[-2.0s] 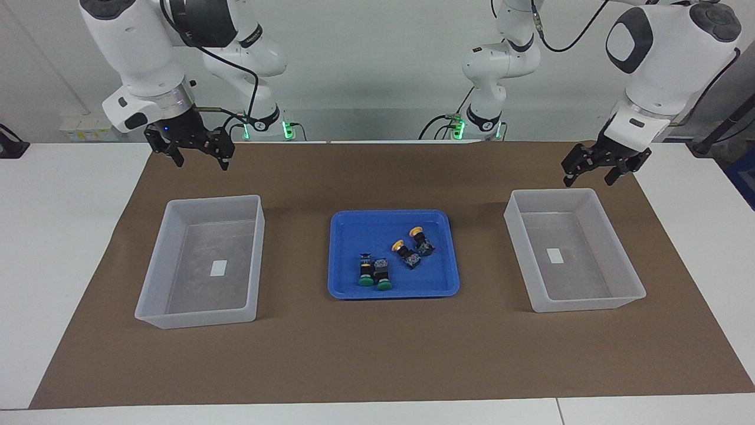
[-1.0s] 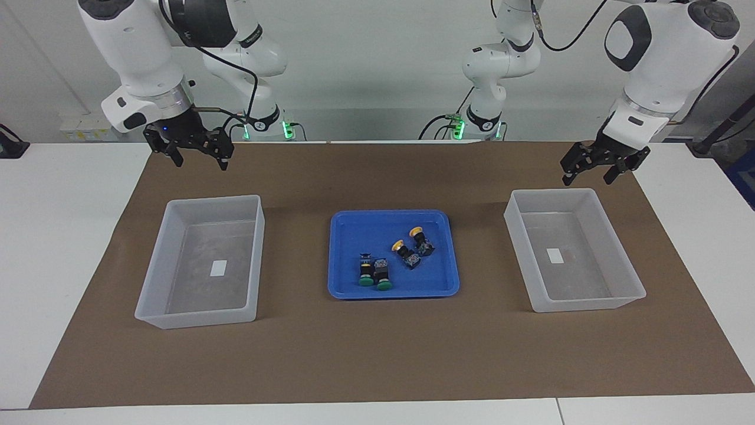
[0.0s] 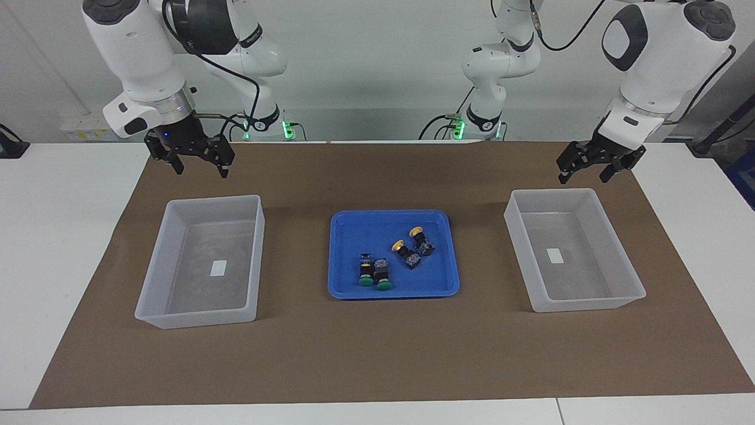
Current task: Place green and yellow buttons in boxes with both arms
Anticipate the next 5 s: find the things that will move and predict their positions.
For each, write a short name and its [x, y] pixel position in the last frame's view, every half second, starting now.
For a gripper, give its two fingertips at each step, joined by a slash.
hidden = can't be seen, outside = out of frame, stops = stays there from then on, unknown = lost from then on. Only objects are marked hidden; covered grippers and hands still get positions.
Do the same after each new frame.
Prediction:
robot's left gripper: [565, 181]/[603, 178] [565, 180]/[604, 178] [565, 180]/[604, 178] [563, 180]/[601, 178] [557, 181]/[595, 179] [520, 191]/[555, 187] [477, 196]/[510, 191] [446, 211]/[474, 203] [440, 225]/[464, 216] [419, 234]/[439, 226] [416, 244]/[434, 238]
robot's right gripper: [182, 171]/[223, 174] [196, 180]/[237, 183] [234, 196]/[273, 199] [281, 217]/[319, 221] [311, 231]/[347, 233] [325, 240]/[361, 241] [339, 249]/[371, 250] [347, 260]/[372, 261] [349, 263]/[373, 263] [351, 263]/[369, 263] [357, 261]/[368, 262]

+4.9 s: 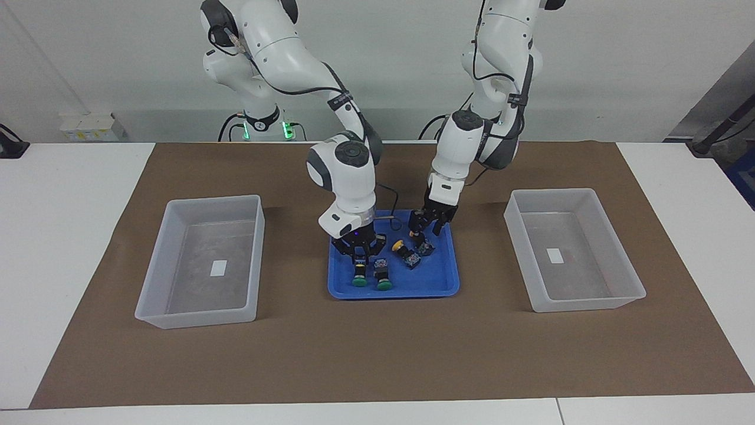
green push button: [360, 270] [338, 267] [263, 261] [219, 269] [205, 278] stops
yellow push button: [421, 241] [421, 241] [422, 241] [444, 233] [480, 231] [528, 235] [545, 241] [552, 246] [550, 250] [551, 256] [556, 256]
robot's left gripper: [417, 241]/[435, 234] [416, 248]/[428, 244] [418, 247]/[426, 244] [436, 237]/[445, 233] [474, 234]/[483, 230] [524, 238]/[534, 235] [550, 244]/[561, 242] [547, 248]/[558, 246] [543, 252]/[553, 250] [536, 251]/[562, 247] [521, 239]/[547, 232]
robot's right gripper: [354, 263]/[367, 263] [335, 257]/[347, 259] [263, 247]/[276, 250] [212, 256]/[225, 257] [199, 269]/[212, 269] [193, 270]/[212, 270] [178, 262]/[217, 261] [242, 233]/[280, 235] [317, 236]/[352, 236] [339, 253]/[373, 251] [357, 263]/[389, 258]

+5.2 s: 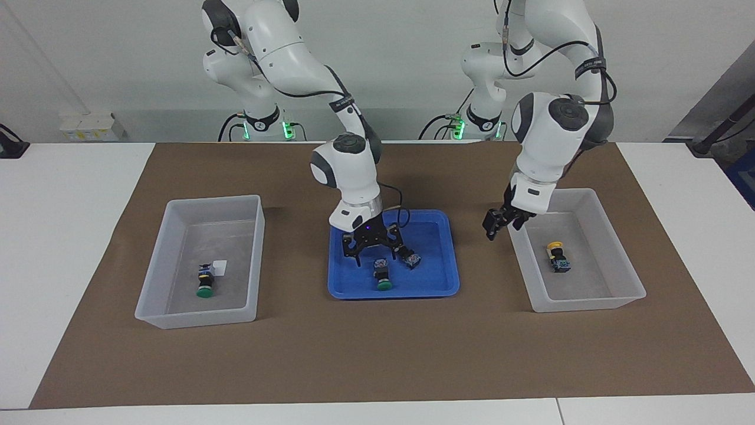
green push button: [382, 275] [379, 275] [345, 272] [275, 253] [237, 254] [227, 261] [220, 269] stops
yellow push button: [406, 254] [406, 254] [406, 254] [406, 254] [406, 254] [406, 254] [411, 253] [435, 248] [488, 242] [550, 244] [586, 247]
robot's left gripper: [494, 238]/[518, 228] [460, 236]/[480, 223] [443, 243]/[456, 232] [415, 244]/[428, 234] [404, 253]/[416, 244] [402, 259]/[413, 252] [404, 258]/[413, 252] [430, 251]/[440, 243] [480, 243]/[492, 235] [549, 242]/[563, 236] [581, 246]/[596, 243]
robot's right gripper: [360, 265]/[393, 259] [369, 270]/[384, 267] [338, 264]/[353, 263] [270, 243]/[287, 244] [229, 244]/[246, 243] [219, 253]/[235, 252] [214, 261]/[229, 260] [205, 261]/[232, 259] [191, 244]/[224, 243] [186, 207]/[225, 208] [168, 174]/[210, 176]

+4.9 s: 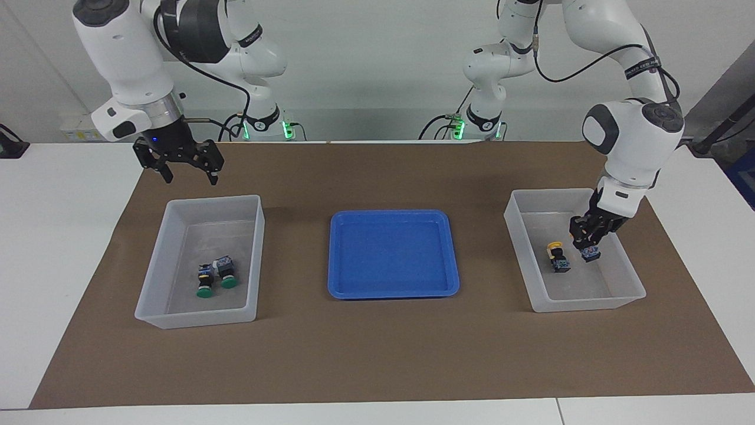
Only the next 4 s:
robot's left gripper: [580, 245]/[595, 241] [579, 250]/[594, 247] [576, 252]/[598, 249] [574, 241]/[605, 238] [565, 196]/[600, 193] [562, 152]/[602, 149] [558, 146]/[599, 144] [555, 155]/[595, 153] [553, 157]/[593, 155]

